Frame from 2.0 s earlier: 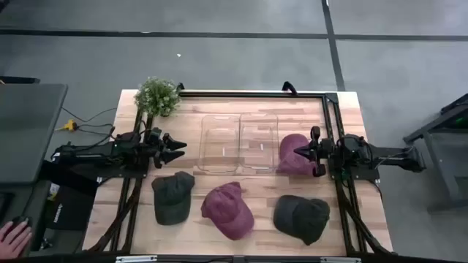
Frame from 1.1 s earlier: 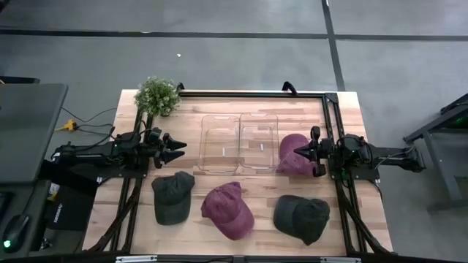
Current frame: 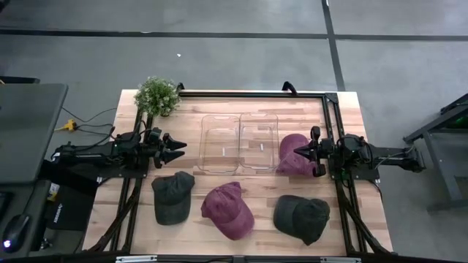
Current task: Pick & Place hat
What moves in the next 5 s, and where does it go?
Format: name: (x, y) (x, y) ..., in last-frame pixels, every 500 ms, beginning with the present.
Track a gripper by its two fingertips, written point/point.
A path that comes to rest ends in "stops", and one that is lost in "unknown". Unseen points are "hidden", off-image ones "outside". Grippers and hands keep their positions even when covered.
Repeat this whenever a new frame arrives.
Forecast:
robot's left gripper: (186, 146)/(185, 154) (186, 146)/(185, 154) (186, 146)/(185, 154) (186, 146)/(185, 154) (186, 146)/(185, 151) (185, 143)/(184, 149) (182, 141)/(181, 148) (176, 138)/(175, 146) (180, 144)/(181, 153) (172, 146)/(182, 149) (165, 161)/(178, 160)

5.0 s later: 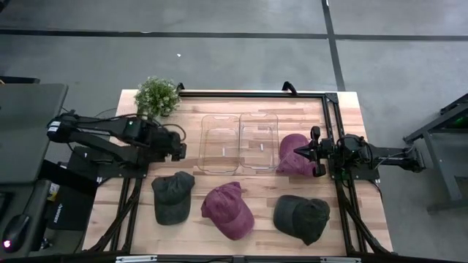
black baseball cap: (173, 197) (173, 197) (173, 197) (173, 197) (174, 197) (178, 196) (183, 195) (183, 195) (181, 197) (175, 199) (179, 196)
robot's left gripper: (165, 161)/(178, 160) (162, 183)/(176, 180) (164, 192)/(178, 189) (166, 190)/(180, 188) (161, 195)/(180, 193) (171, 193)/(190, 191) (176, 193)/(190, 190) (180, 192)/(184, 192) (180, 193)/(180, 193) (176, 196)/(176, 196) (179, 192)/(179, 192)

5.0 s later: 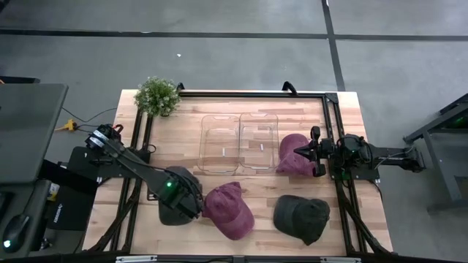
black baseball cap: (179, 196) (186, 194) (197, 186) (210, 172) (219, 157) (225, 145) (223, 141) (220, 137) (220, 139) (221, 141) (223, 143)
robot's left gripper: (179, 192)/(179, 192) (186, 189)/(186, 189) (198, 181)/(198, 181) (207, 166)/(207, 166) (219, 151)/(219, 151) (224, 138)/(224, 138) (225, 135)/(225, 135) (220, 132)/(220, 132) (223, 135)/(223, 135) (219, 136)/(219, 136) (224, 141)/(224, 141)

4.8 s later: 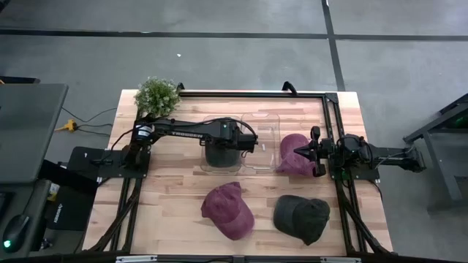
robot's left gripper: (223, 139)/(223, 139) (226, 143)/(226, 143) (225, 145)/(229, 145) (220, 143)/(233, 145) (216, 134)/(230, 135) (210, 138)/(222, 139) (206, 155)/(215, 158) (208, 160)/(210, 169) stops

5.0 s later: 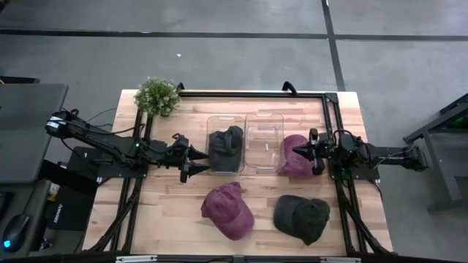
robot's right gripper: (292, 150)/(292, 150) (298, 148)/(298, 148) (305, 149)/(305, 149) (313, 167)/(313, 165) (321, 193)/(320, 187) (324, 219)/(324, 212) (331, 226)/(334, 220) (326, 215)/(332, 211) (328, 215)/(335, 210) (325, 219)/(333, 214) (321, 220)/(329, 216)

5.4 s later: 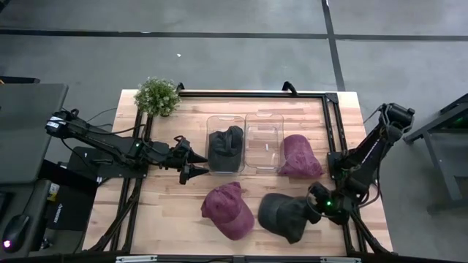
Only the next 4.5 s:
black baseball cap: (284, 216) (280, 217) (276, 217) (273, 217) (278, 215) (287, 213) (286, 209) (280, 200) (269, 198) (246, 195)
robot's right gripper: (303, 218)/(309, 214) (292, 212)/(296, 208) (292, 209)/(293, 208) (292, 210)/(292, 209) (293, 211)/(293, 211) (297, 208)/(297, 208) (298, 202)/(298, 202) (292, 196)/(292, 196) (278, 195)/(278, 195) (257, 187)/(257, 187)

